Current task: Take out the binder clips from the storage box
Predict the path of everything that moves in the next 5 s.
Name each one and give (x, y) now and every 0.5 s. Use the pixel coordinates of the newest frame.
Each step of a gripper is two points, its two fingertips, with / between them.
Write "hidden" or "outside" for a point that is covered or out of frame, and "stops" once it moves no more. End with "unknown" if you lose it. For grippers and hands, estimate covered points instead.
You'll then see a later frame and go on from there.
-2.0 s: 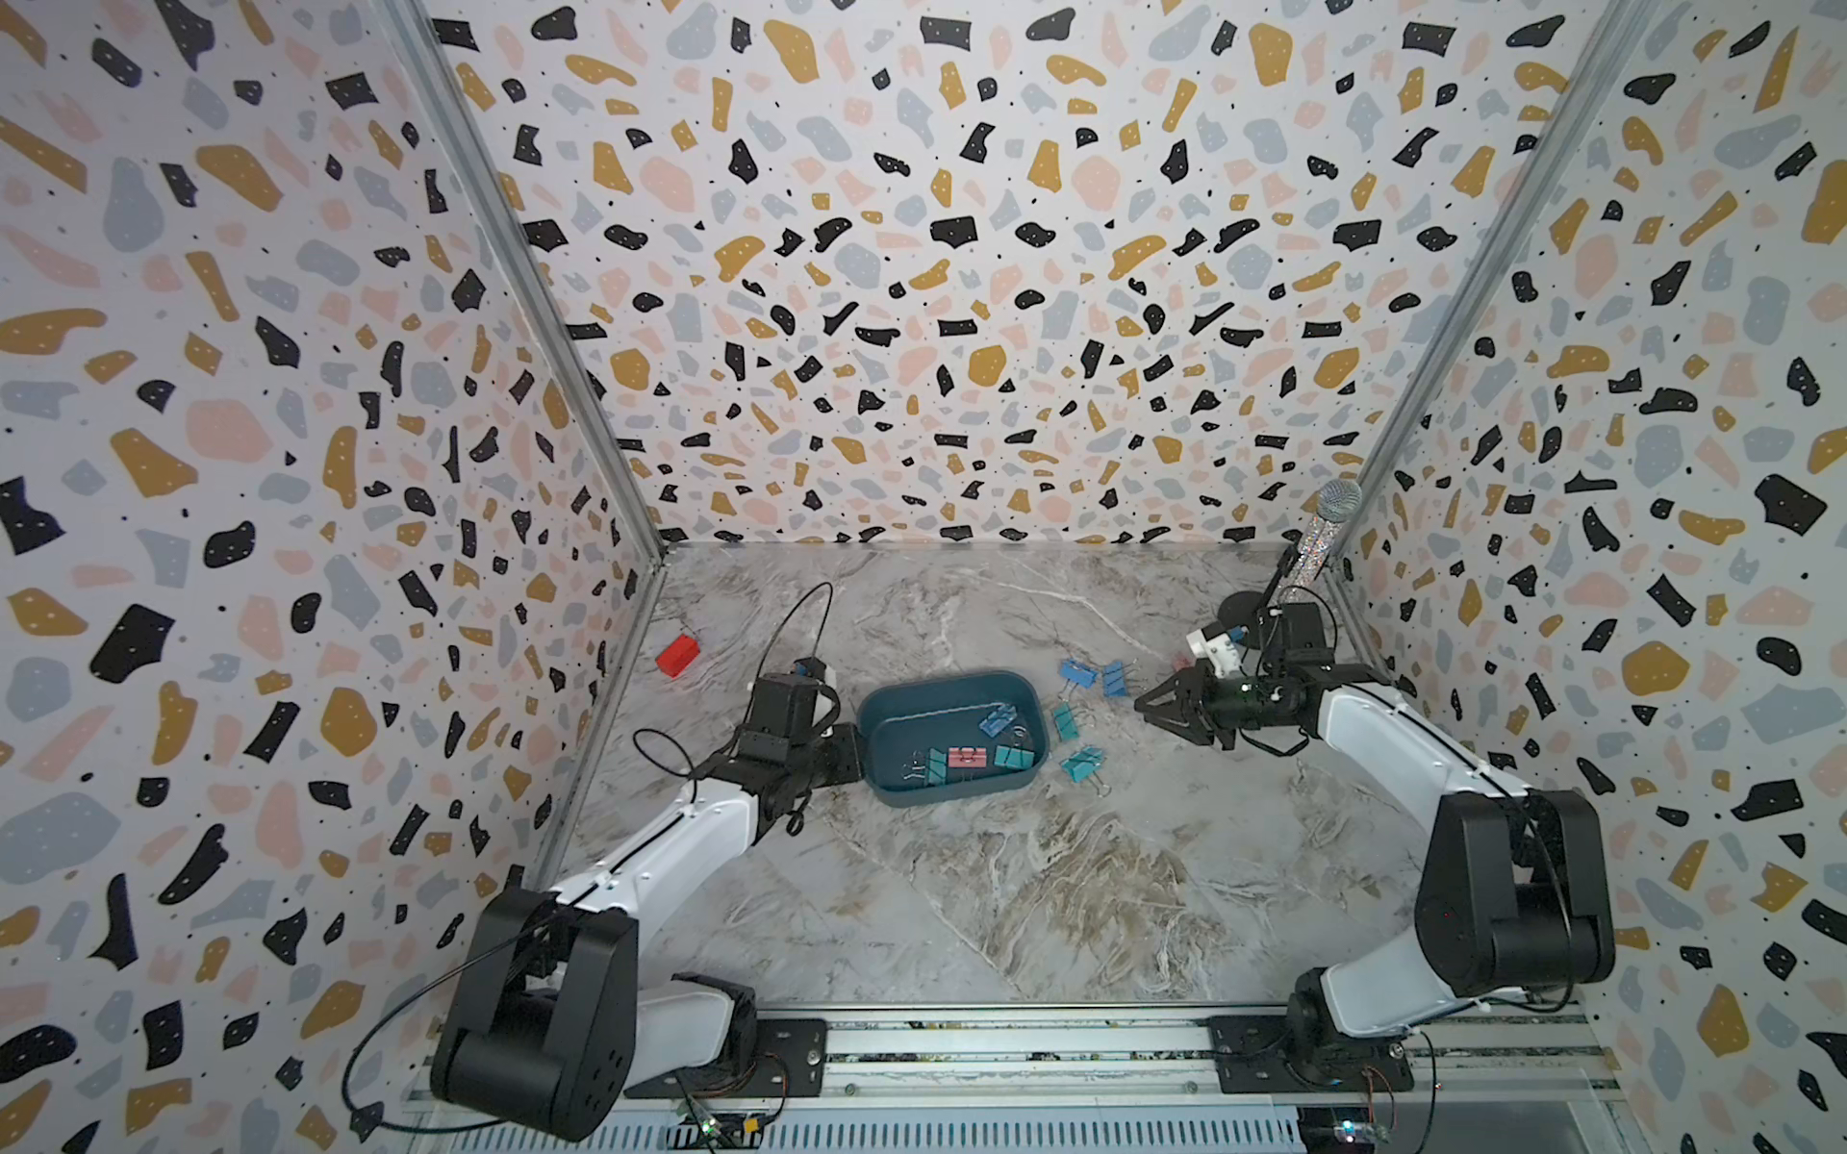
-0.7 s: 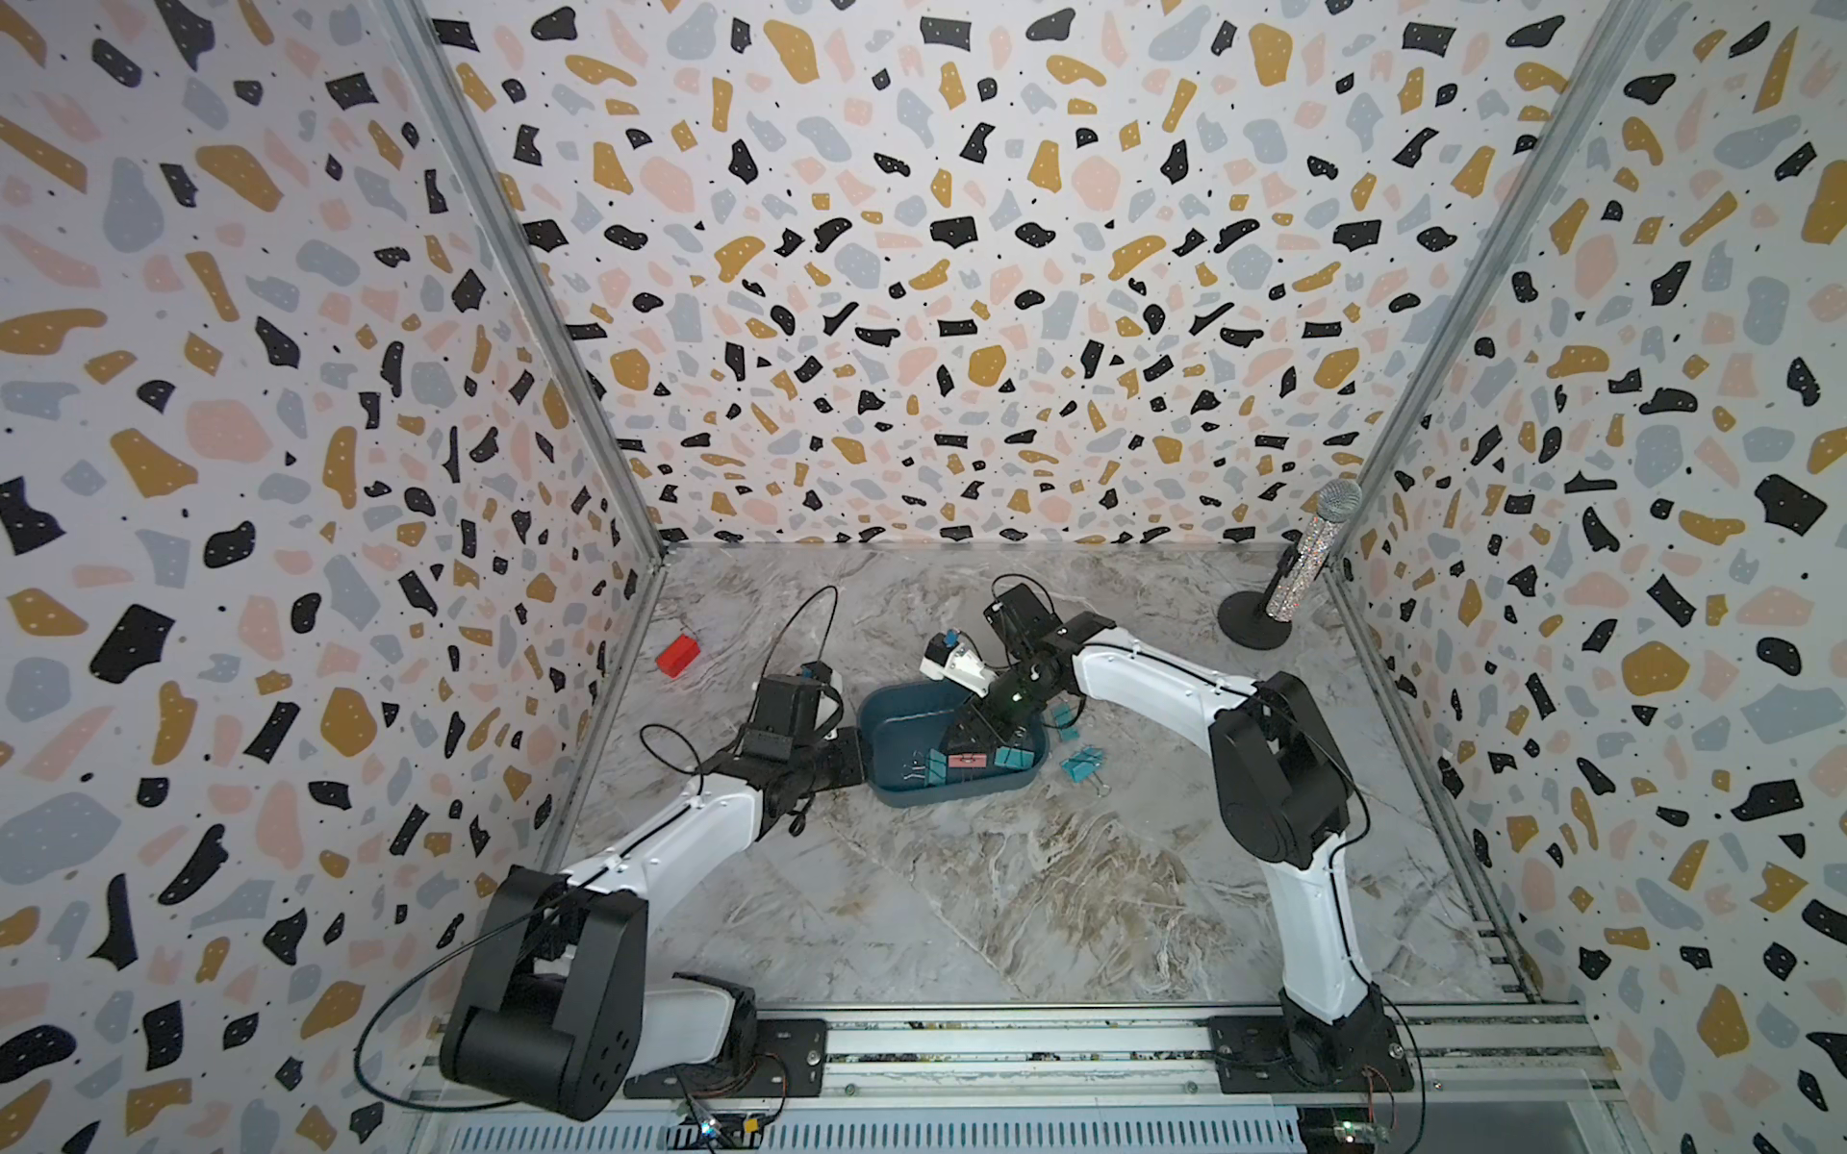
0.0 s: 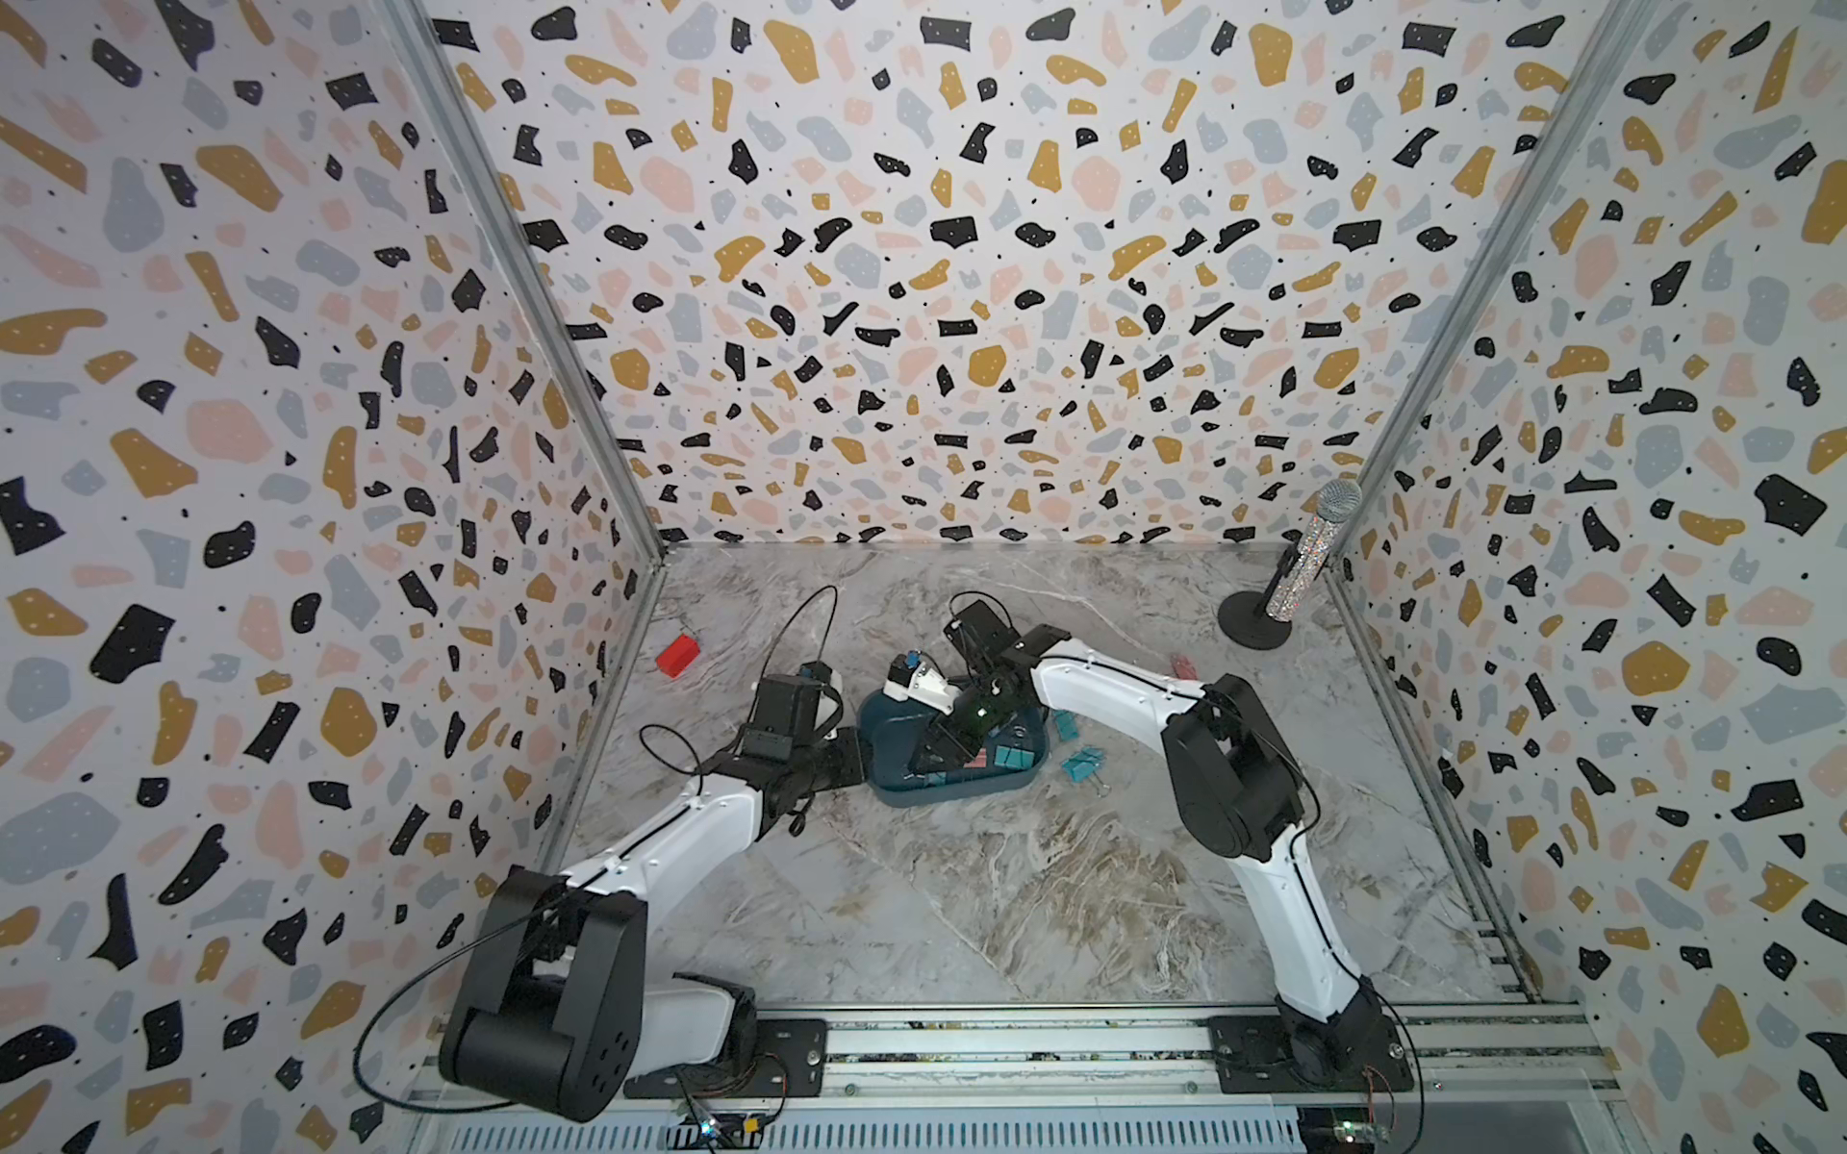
teal binder clip: (935, 767) (935, 767) (935, 770) (935, 768) (944, 744) (970, 707) (1039, 685) (1104, 690) (1119, 700) stops
robot's right gripper: (910, 771)/(922, 752) (907, 774)/(920, 753) (907, 771)/(915, 759) (907, 756)/(910, 752) (918, 730)/(920, 729) (933, 681)/(934, 681) (1020, 649)/(1021, 648) (1106, 662)/(1108, 662) (1123, 670)/(1125, 670) (1119, 679)/(1121, 679) (1115, 685)/(1116, 685)

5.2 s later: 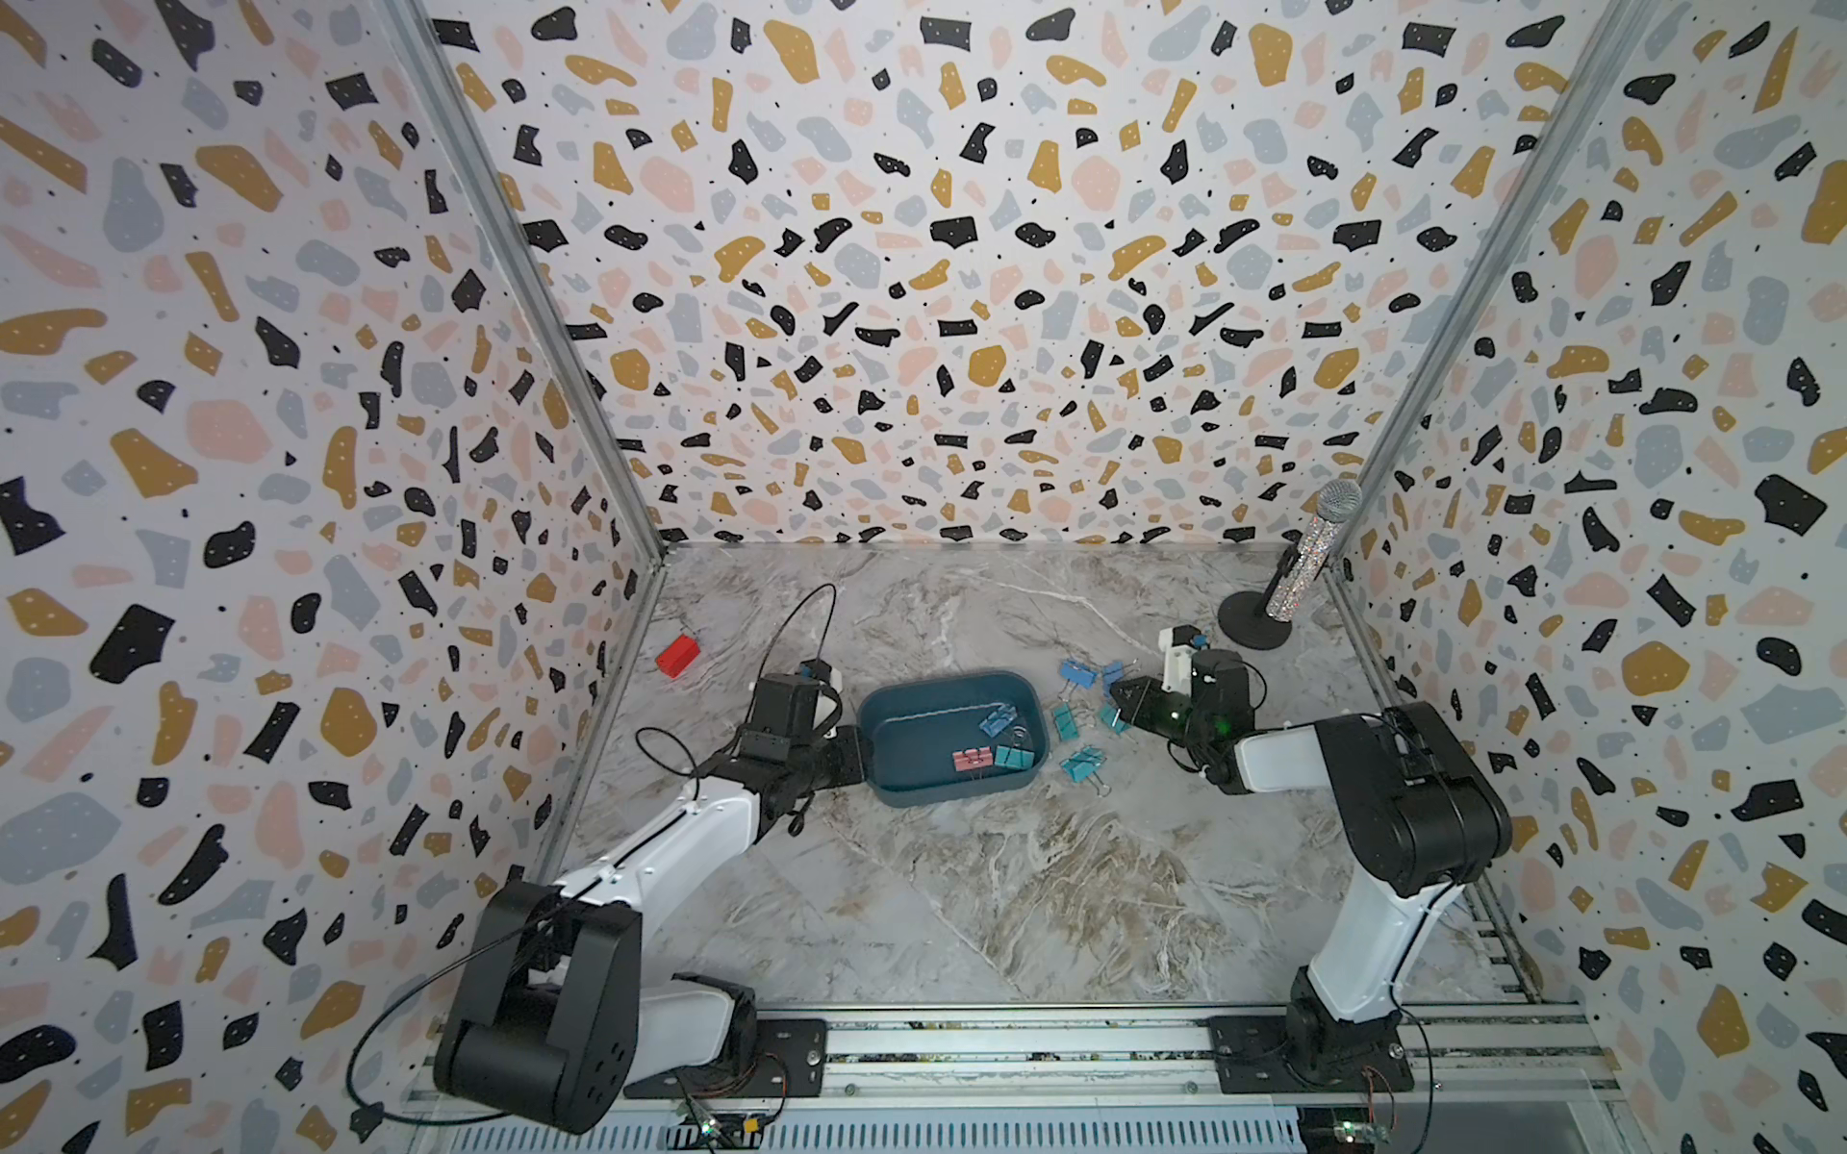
robot's right gripper: (1114, 687)/(1116, 688) (1114, 688)/(1116, 690) (1114, 695)/(1121, 698) (1112, 695)/(1127, 703) (1123, 678)/(1143, 686) (1113, 668)/(1135, 669) (1032, 707)/(1050, 691) (1010, 739)/(1026, 718) (1007, 742)/(1023, 719) (1008, 747)/(1023, 726) (1009, 746)/(1017, 734)

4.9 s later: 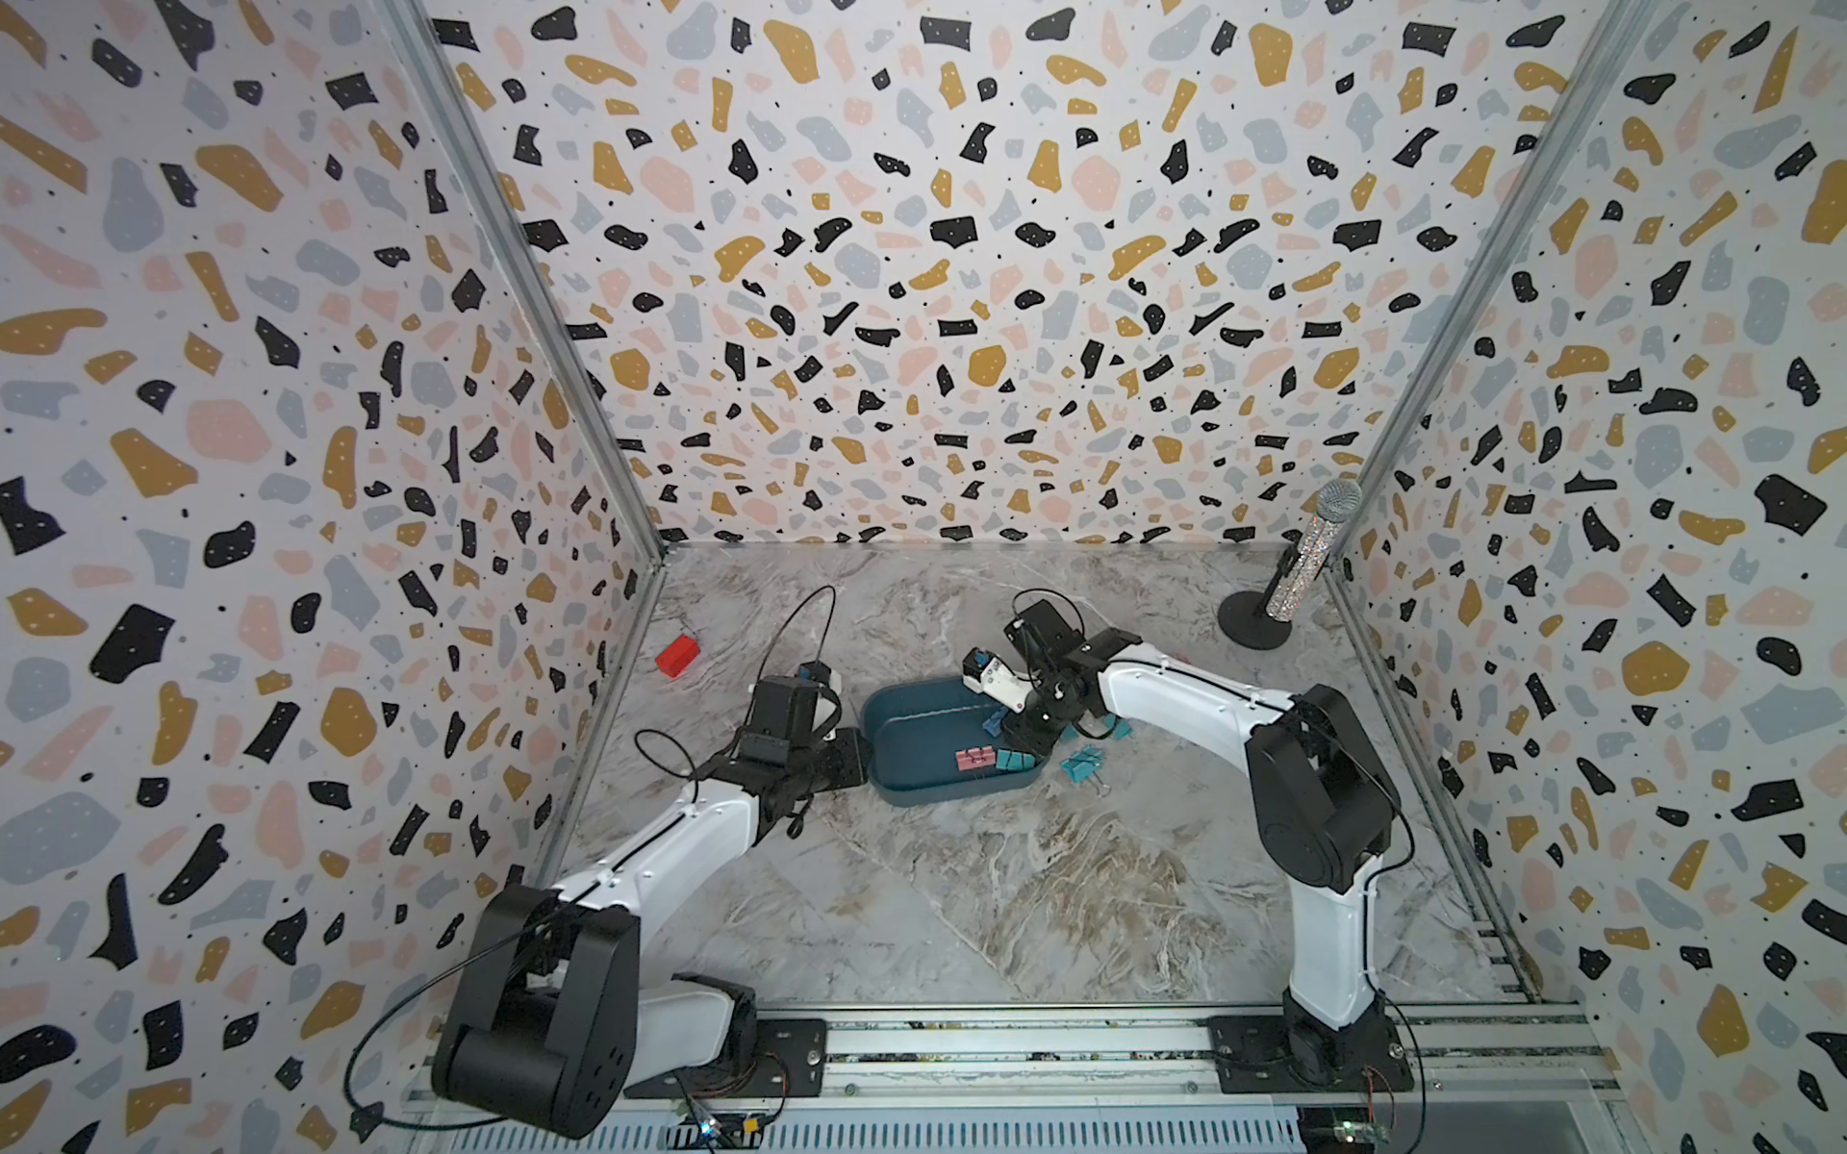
teal binder clip: (1013, 759) (1009, 757) (1004, 747) (1019, 707) (1079, 685) (1123, 718) (1125, 743) (1126, 755) (1126, 767) stops
robot's right gripper: (1009, 743)/(1018, 730) (1006, 746)/(1009, 741) (996, 740)/(998, 738) (1013, 682)/(1015, 681) (1090, 669)/(1092, 668) (1137, 704)/(1139, 704) (1137, 729)/(1140, 729) (1139, 740)/(1141, 741) stops

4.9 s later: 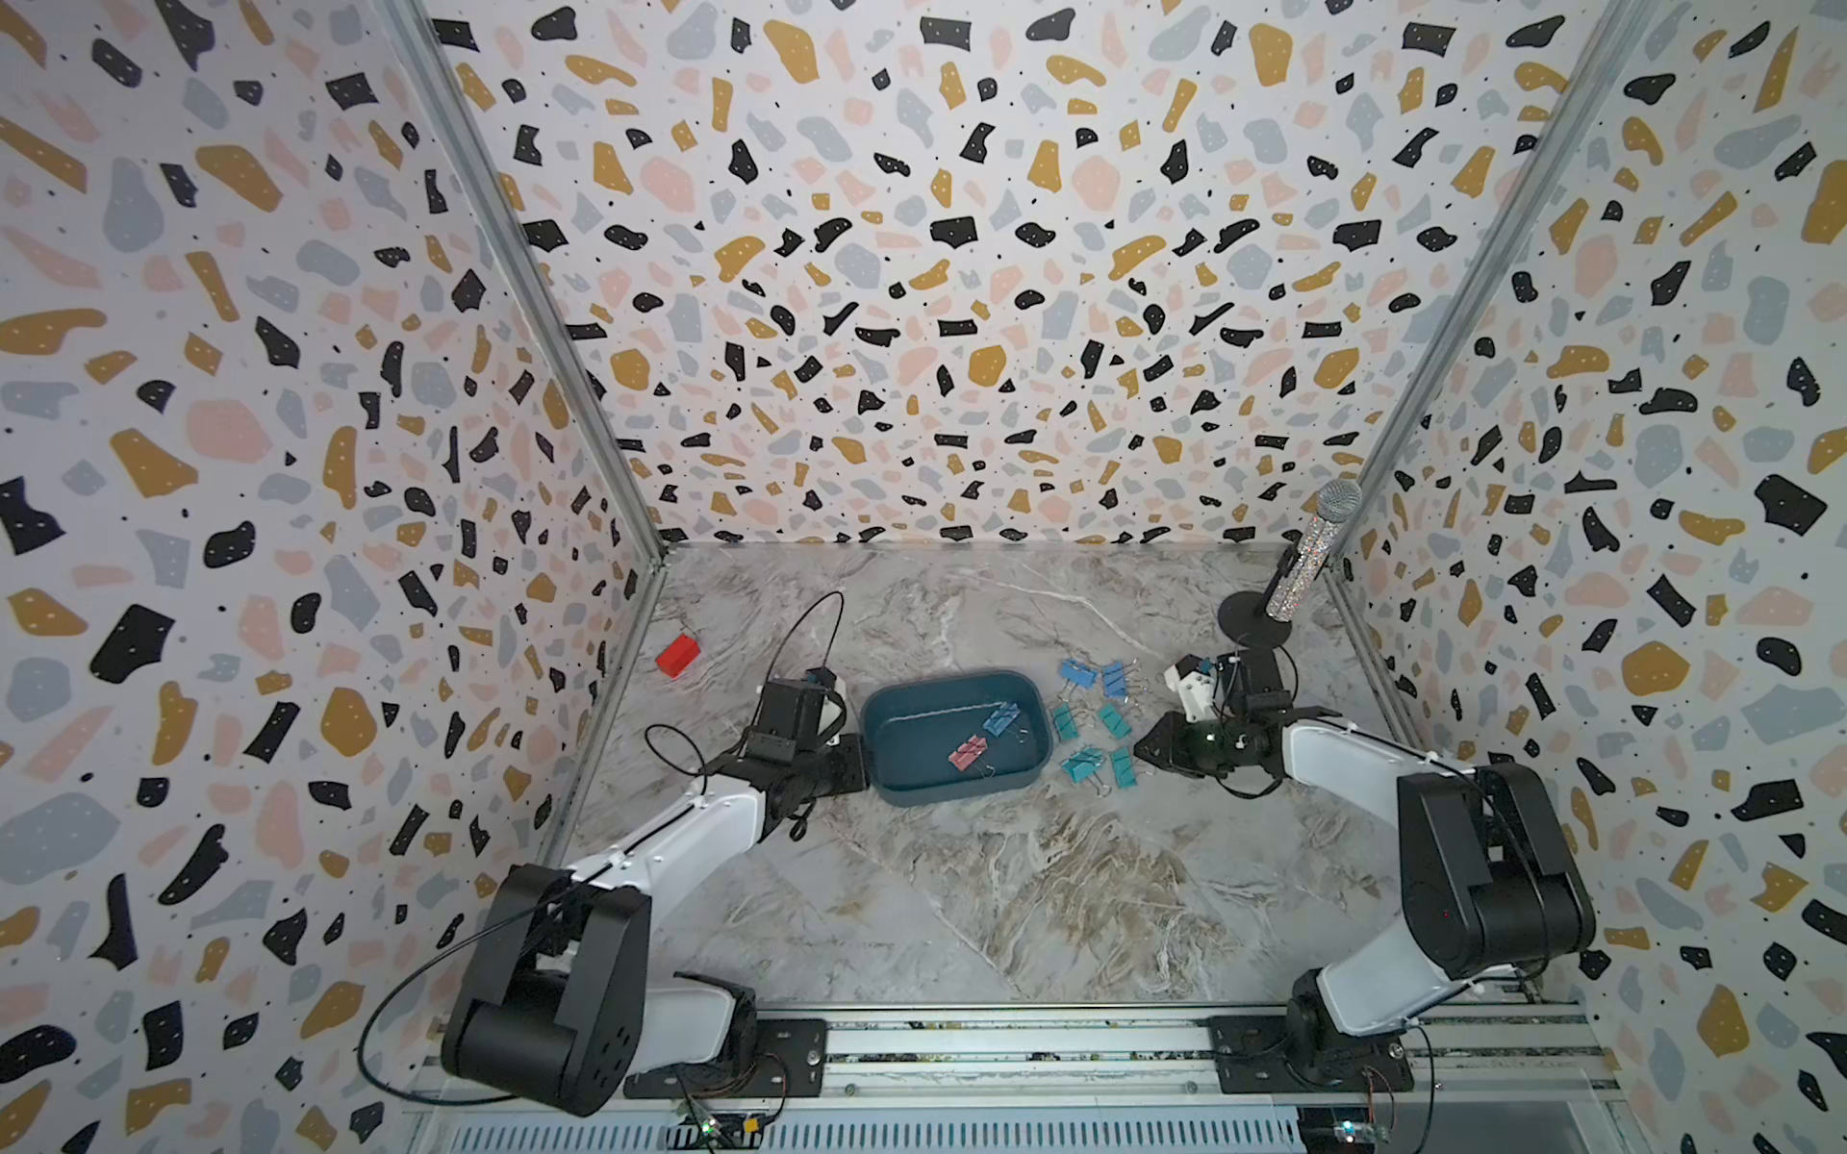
robot's right gripper: (1135, 750)/(1146, 753) (1142, 741)/(1162, 745) (1100, 715)/(1119, 715) (1007, 729)/(1028, 725) (977, 736)/(999, 731) (973, 750)/(995, 746) (966, 748)/(988, 745) (968, 754)/(984, 752) (971, 745)/(982, 743) stops

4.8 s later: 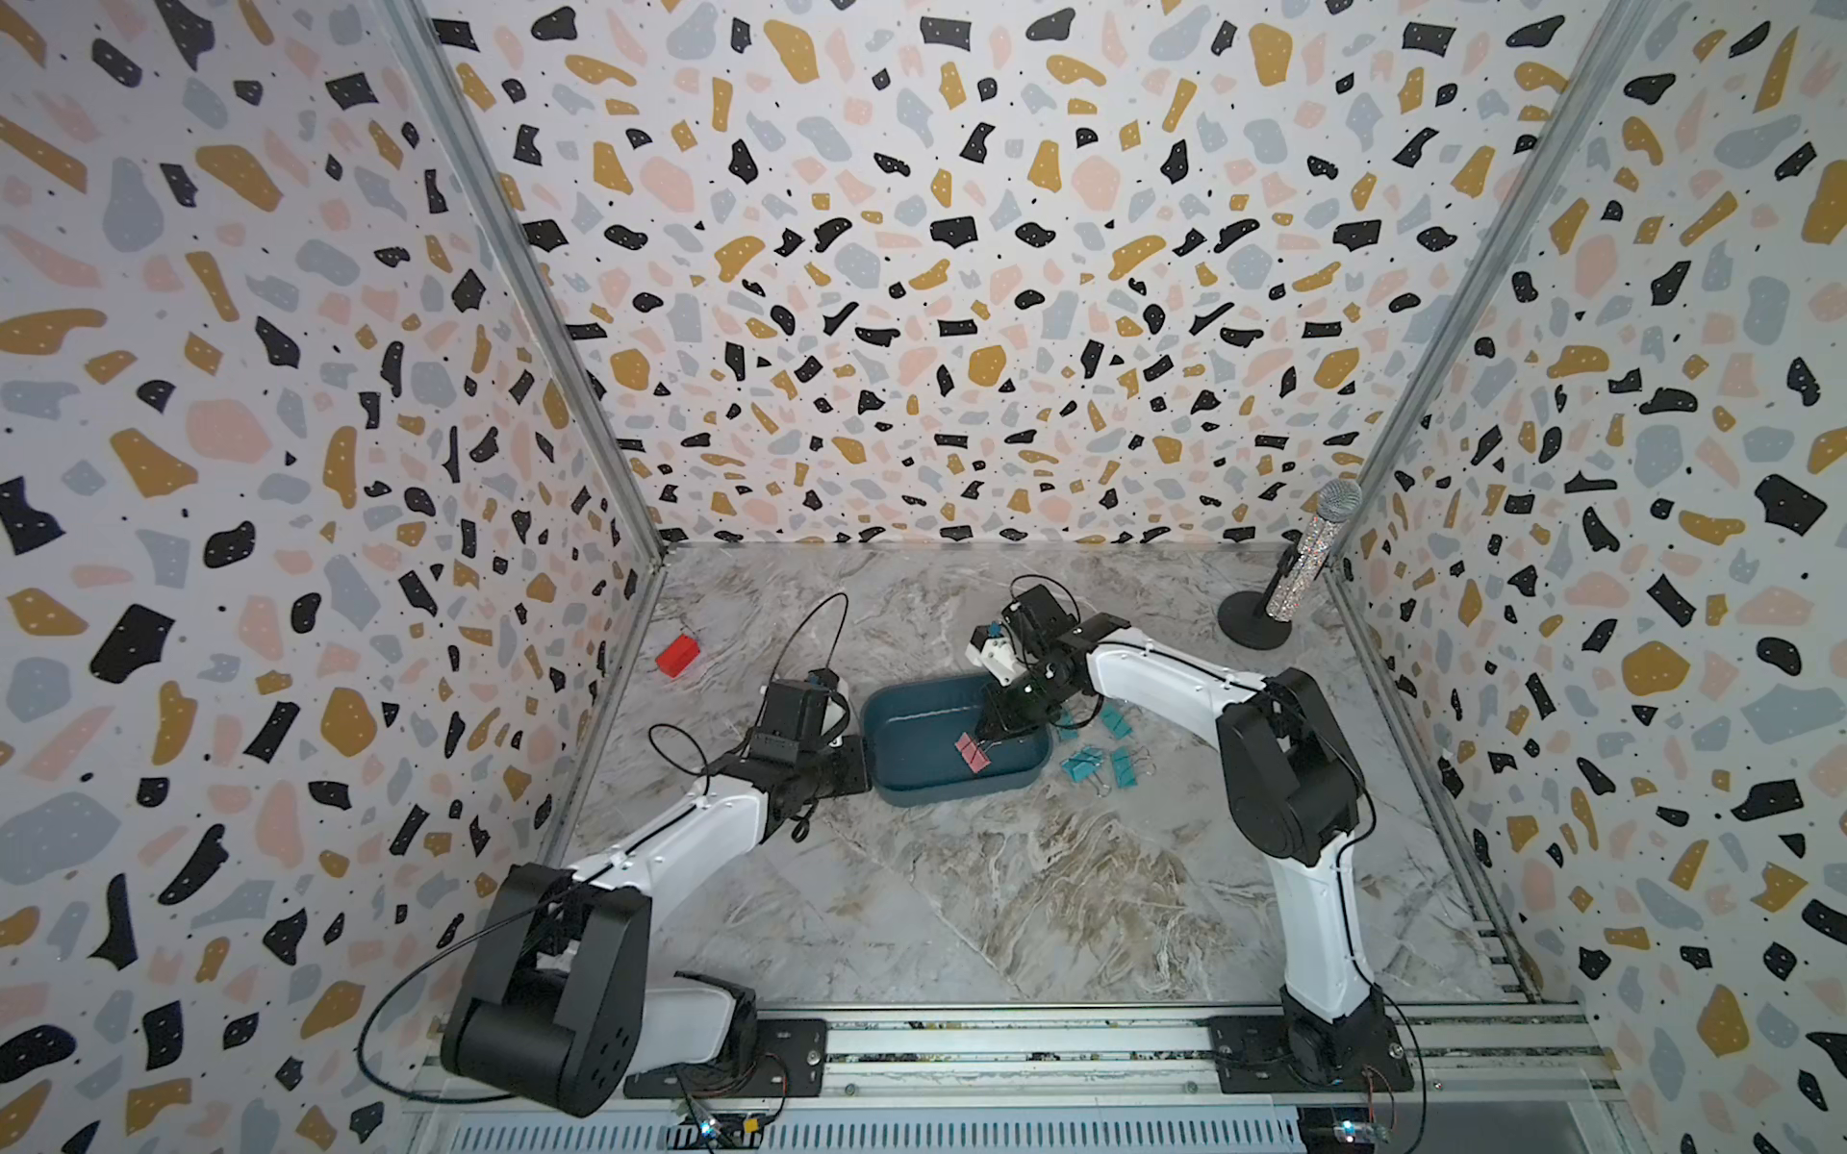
pink binder clip: (973, 753) (970, 724) (1048, 666) (1140, 692) (1179, 725) (1192, 737) stops
robot's right gripper: (977, 736)/(979, 735) (977, 708)/(979, 707) (1060, 650)/(1062, 650) (1158, 683)/(1160, 684) (1209, 712)/(1211, 714) (1213, 730)/(1215, 732) (1215, 735)/(1217, 736) (1216, 736)/(1217, 737) (1212, 732)/(1228, 744) (1239, 705)/(1260, 718) (1149, 695)/(1171, 693)

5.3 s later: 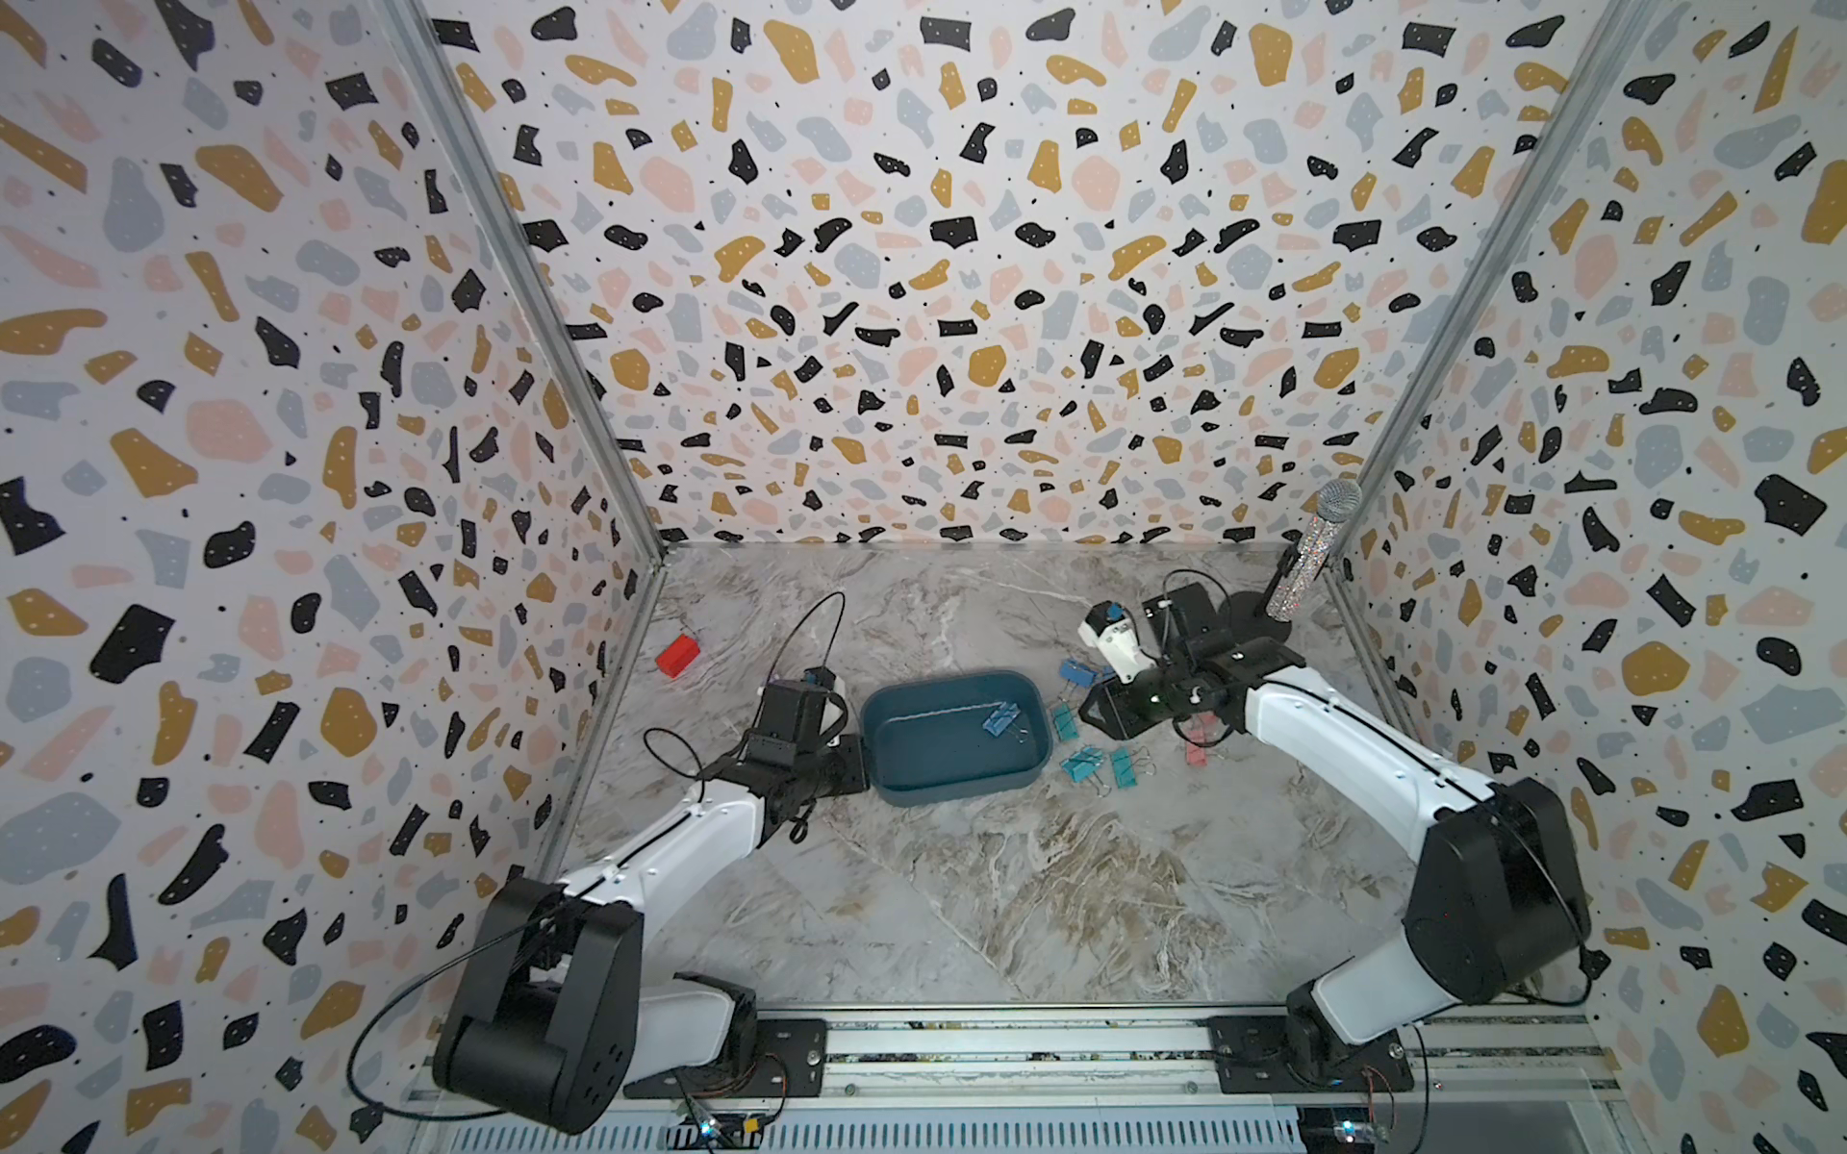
robot's right gripper: (1080, 715)/(1099, 705) (1020, 718)/(1033, 700) (1004, 734)/(1010, 710) (1010, 733)/(1014, 708) (1009, 722)/(1013, 697) (1009, 727)/(1012, 707) (1006, 714)/(1006, 711) (1008, 678)/(1009, 675) (1111, 675)/(1112, 672) (1192, 732)/(1193, 730) (1206, 758)/(1207, 756)

